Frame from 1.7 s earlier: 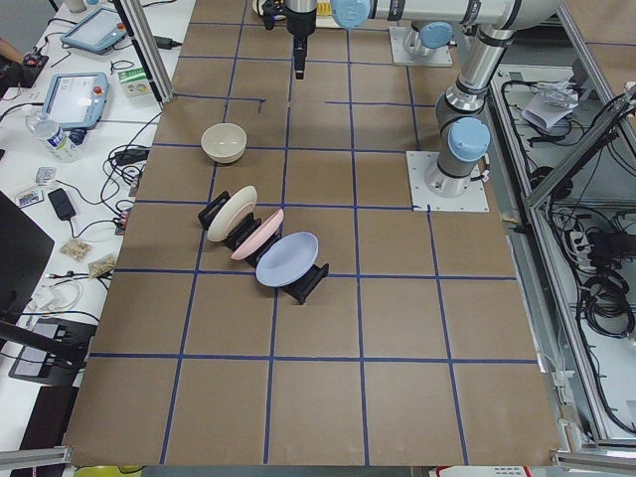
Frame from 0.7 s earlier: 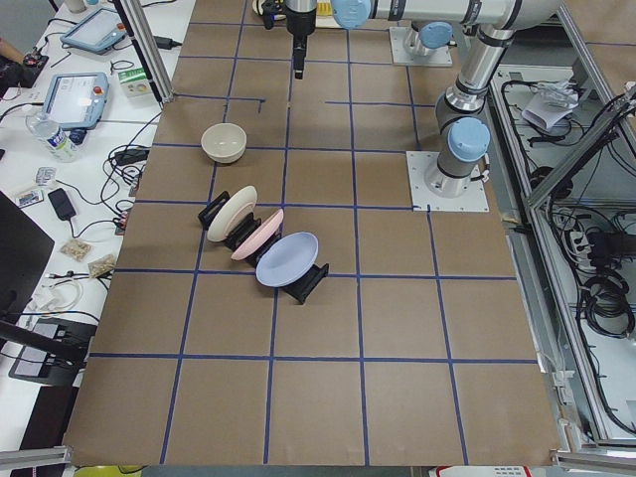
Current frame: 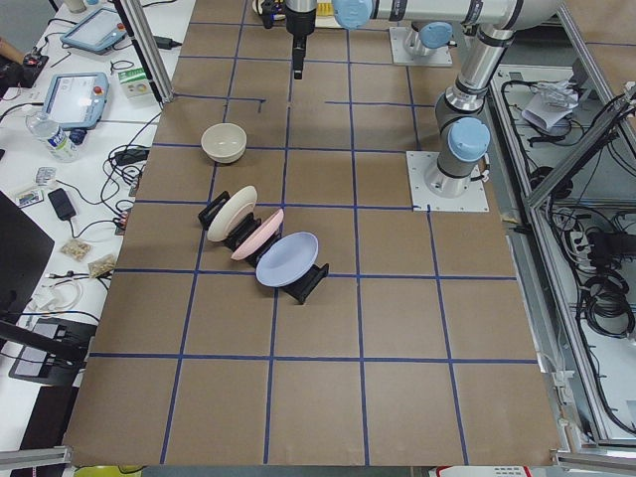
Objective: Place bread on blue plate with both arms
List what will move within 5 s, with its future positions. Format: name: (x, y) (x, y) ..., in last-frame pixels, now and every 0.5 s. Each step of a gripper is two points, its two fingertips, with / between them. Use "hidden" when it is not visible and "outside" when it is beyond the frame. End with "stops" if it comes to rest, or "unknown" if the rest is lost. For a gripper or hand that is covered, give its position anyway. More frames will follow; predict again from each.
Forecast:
robot's left gripper: (299, 81)/(301, 61) (299, 82)/(302, 62) (298, 84)/(299, 64) (297, 102)/(294, 81) (301, 140)/(292, 116) (308, 187)/(292, 163) (308, 219)/(286, 197) (313, 250)/(288, 231) (314, 277)/(292, 261) (314, 282)/(295, 267) (309, 279)/(300, 272)
robot's right gripper: outside outside outside outside outside outside outside (322, 6)/outside (321, 12)/(321, 3) (322, 15)/(322, 6) (323, 12)/(323, 9)

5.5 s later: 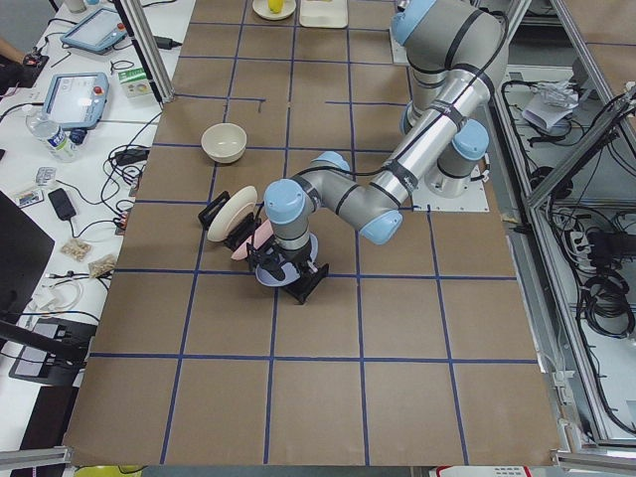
blue plate: (287, 259) (292, 251) (309, 233) (334, 210) (299, 162) (264, 115) (269, 104) (275, 93) (280, 93) (284, 94) (288, 95)
yellow ridged bread: hidden hidden hidden hidden hidden (302, 1) (299, 9) (296, 16) (291, 28) (287, 42) (286, 63)
robot's left gripper: (303, 273)/(302, 273) (305, 267)/(305, 267) (336, 248)/(336, 248) (351, 206)/(351, 206) (322, 157)/(322, 157) (285, 117)/(285, 117) (289, 100)/(289, 100) (296, 103)/(296, 103) (304, 103)/(304, 103) (300, 110)/(290, 101) (298, 97)/(282, 80)
robot's right gripper: outside outside outside outside outside (300, 2)/(300, 1) (300, 10)/(300, 9) (300, 20)/(301, 19) (298, 35)/(298, 33) (290, 53)/(291, 51) (285, 79)/(285, 78)

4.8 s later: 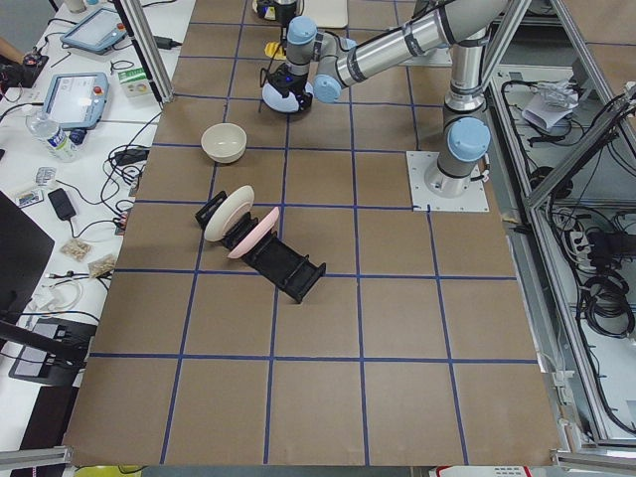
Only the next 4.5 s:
yellow ridged bread: (284, 51) (288, 84) (291, 90) (294, 92) stops
robot's left gripper: (298, 107)/(281, 91) (297, 86)/(288, 67) (289, 80)/(293, 60) (289, 74)/(294, 54) (294, 75)/(298, 56) stops
robot's right gripper: (285, 68)/(285, 67) (289, 89)/(289, 88) (297, 95)/(297, 93) (298, 98)/(299, 88) (293, 85)/(296, 73) (295, 40)/(299, 28) outside outside stops

